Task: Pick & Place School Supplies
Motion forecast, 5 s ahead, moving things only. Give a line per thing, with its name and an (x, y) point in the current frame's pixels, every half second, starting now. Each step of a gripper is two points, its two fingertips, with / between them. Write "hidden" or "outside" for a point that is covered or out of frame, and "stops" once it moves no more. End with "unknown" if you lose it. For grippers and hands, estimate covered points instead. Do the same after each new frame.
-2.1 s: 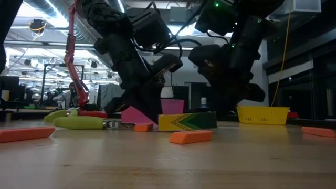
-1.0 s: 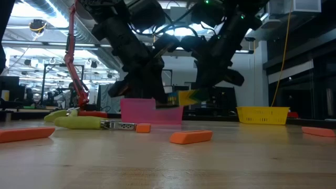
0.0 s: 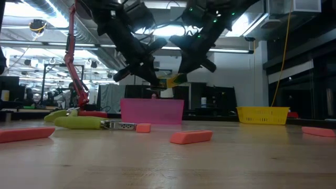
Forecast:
robot's left gripper: (158, 83)/(159, 83) (144, 76)/(145, 76) (138, 79)/(138, 79) (81, 68)/(81, 68) outside outside outside (137, 117)/(143, 113) (141, 88)/(145, 84) (107, 109)/(112, 104) (126, 108)/(131, 102)
robot's right gripper: (175, 75)/(176, 76) (172, 77)/(172, 78) (178, 81)/(178, 81) (177, 71)/(178, 71) (176, 49)/(176, 50) (187, 34)/(188, 34) (199, 24)/(199, 25) (226, 23)/(226, 24) (228, 26)/(228, 27) (206, 32)/(211, 41) (197, 42)/(203, 51)

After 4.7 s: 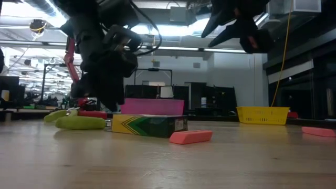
yellow and green crayon box: (149, 125) (149, 125) (149, 125) (149, 125) (149, 125) (150, 126) (151, 122) (156, 106) (157, 91) (155, 90) (159, 91)
robot's left gripper: (116, 110)/(122, 104) (125, 115)/(131, 110) (127, 122)/(133, 117) (128, 122)/(133, 117) (129, 122)/(134, 116) (133, 118)/(135, 117) (134, 118)/(134, 118) (139, 100)/(139, 100) (146, 86)/(146, 86) (144, 86)/(144, 86) (146, 87)/(150, 83)
robot's right gripper: (203, 37)/(209, 46) (189, 46)/(196, 55) (190, 84)/(200, 95) (181, 102)/(193, 113) (177, 106)/(188, 115) (172, 112)/(182, 122) (168, 99)/(178, 110) (181, 91)/(191, 101) (199, 60)/(208, 69) (217, 56)/(225, 65) (219, 53)/(226, 61)

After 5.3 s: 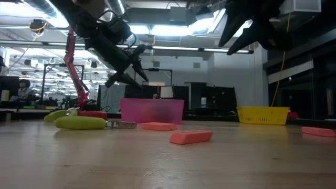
green-handled metal tool: (61, 116) (61, 116) (61, 116) (61, 116) (61, 116) (61, 116) (64, 113) (120, 36) hidden hidden hidden
robot's left gripper: (142, 87)/(148, 81) (97, 88)/(104, 85) (68, 81)/(77, 79) (51, 97)/(63, 95) (63, 102)/(73, 99) (71, 113)/(80, 111) (75, 117)/(77, 117) (131, 35)/(132, 33) outside outside outside
robot's right gripper: (221, 47)/(228, 54) (220, 43)/(228, 50) (223, 9)/(228, 18) outside outside outside outside outside outside outside outside

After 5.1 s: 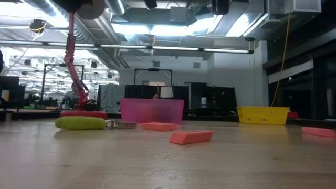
robot's left gripper: outside outside outside (156, 31)/(160, 12) (125, 40)/(130, 31) (122, 41)/(126, 32) (122, 41)/(126, 33) (121, 42)/(126, 35) (121, 43)/(125, 36) (120, 43)/(125, 35) (109, 54)/(114, 49)

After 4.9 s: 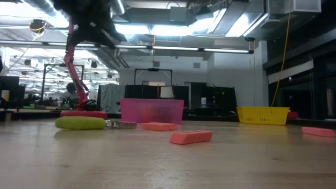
green-handled metal tool: (93, 123) (93, 123) (93, 123) (129, 83) (158, 51) hidden hidden hidden hidden hidden (282, 2)
robot's left gripper: (117, 47)/(122, 40) (72, 79)/(77, 75) (71, 115)/(76, 113) (78, 129)/(80, 129) (154, 50)/(155, 47) (177, 12)/(177, 9) outside outside outside (188, 5)/outside (172, 40)/(174, 26)
robot's right gripper: outside (257, 7)/(266, 17) (250, 5)/(258, 15) (251, 3)/(260, 14) outside outside outside outside outside outside outside

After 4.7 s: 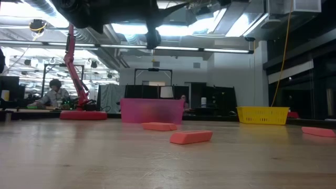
robot's left gripper: (188, 1)/outside (151, 57)/(153, 47) (141, 37)/(143, 29) (141, 37)/(143, 28) (141, 36)/(143, 27) (141, 36)/(143, 28) (119, 56)/(123, 50) (115, 50)/(118, 45) (117, 35)/(120, 30) (115, 46)/(117, 42) (111, 58)/(113, 53)

